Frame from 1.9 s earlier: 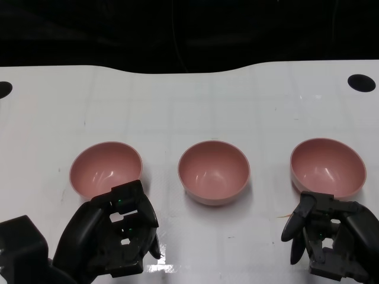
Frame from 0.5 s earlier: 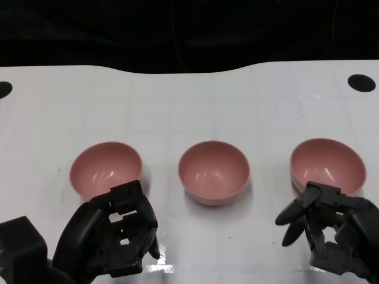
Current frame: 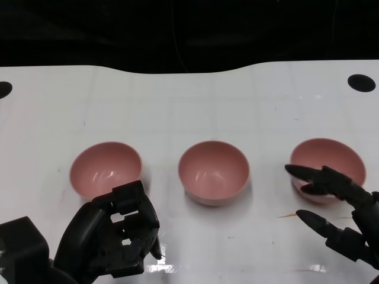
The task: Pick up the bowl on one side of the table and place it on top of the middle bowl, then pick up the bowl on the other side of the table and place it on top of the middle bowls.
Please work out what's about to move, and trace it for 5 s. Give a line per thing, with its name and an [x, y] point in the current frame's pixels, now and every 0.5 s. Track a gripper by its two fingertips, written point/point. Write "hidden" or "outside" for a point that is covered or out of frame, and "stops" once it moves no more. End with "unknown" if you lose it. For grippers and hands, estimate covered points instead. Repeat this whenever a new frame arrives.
pink bowl: [328, 170] [328, 170] [328, 170] [331, 170] [325, 164] [282, 145] [239, 127] [228, 151] [221, 159] [219, 157] [217, 157]
pink bowl: [214, 173] [214, 173] [214, 173] [214, 173] [214, 173] [214, 173] [214, 173] [216, 172] [219, 167] [219, 164] [217, 164]
left gripper: [160, 259]/[158, 228] [161, 259]/[159, 229] [162, 259]/[159, 229] [162, 259]/[160, 229] [163, 259]/[161, 230] [164, 259]/[162, 231] [166, 260]/[163, 231] [168, 262]/[166, 233] [169, 263]/[167, 233] [170, 263]/[169, 233] [167, 262]/[167, 234]
right gripper: [297, 212]/[285, 167] [306, 213]/[307, 144] [310, 213]/[307, 154] [314, 215]/[309, 171] [304, 197]/[302, 171] [269, 183]/[264, 156] [233, 169]/[227, 142] [224, 190]/[215, 164] [217, 199]/[203, 173] [220, 191]/[202, 155] [239, 201]/[219, 160]

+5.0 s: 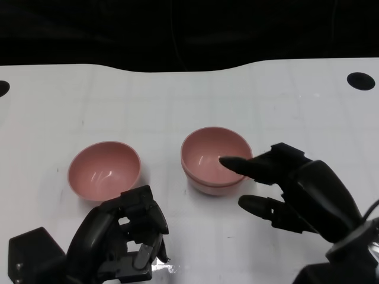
pink bowl: [106, 173] [106, 173] [106, 173] [106, 173] [106, 173] [104, 169] [106, 158] [144, 128] [192, 117] [213, 129] [217, 144]
left gripper: [167, 262]/[167, 234] [164, 221]/[176, 206] [172, 222]/[172, 163] [149, 220]/[155, 164] [125, 218]/[139, 165] [118, 208]/[130, 170] [120, 193]/[129, 166] [155, 169]/[164, 141] [195, 160]/[206, 136] [210, 170]/[222, 150] [213, 181]/[229, 158]
right gripper: [239, 201]/[219, 160] [276, 215]/[250, 205] [299, 217]/[272, 218] [298, 220]/[273, 218] [297, 222]/[275, 218] [296, 222]/[272, 225] [295, 222]/[271, 231] [295, 224]/[270, 233] stops

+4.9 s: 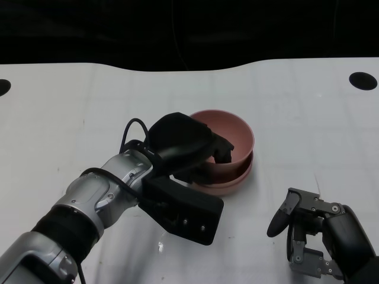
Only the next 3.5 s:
pink bowl: [217, 143] [216, 150] [215, 154] stops
left gripper: [211, 180]/[226, 162] [217, 185]/[241, 142] [211, 186]/[233, 135] [197, 185]/[209, 138] [183, 184]/[185, 141] [172, 202]/[172, 160] [162, 225]/[161, 182] [153, 244]/[152, 201]
right gripper: [293, 225]/[268, 235] [294, 224]/[269, 235] [294, 224]/[269, 234] [294, 224]/[270, 234] [295, 224]/[271, 234] [295, 236]/[274, 234] [295, 251]/[278, 235] [295, 263]/[281, 236]

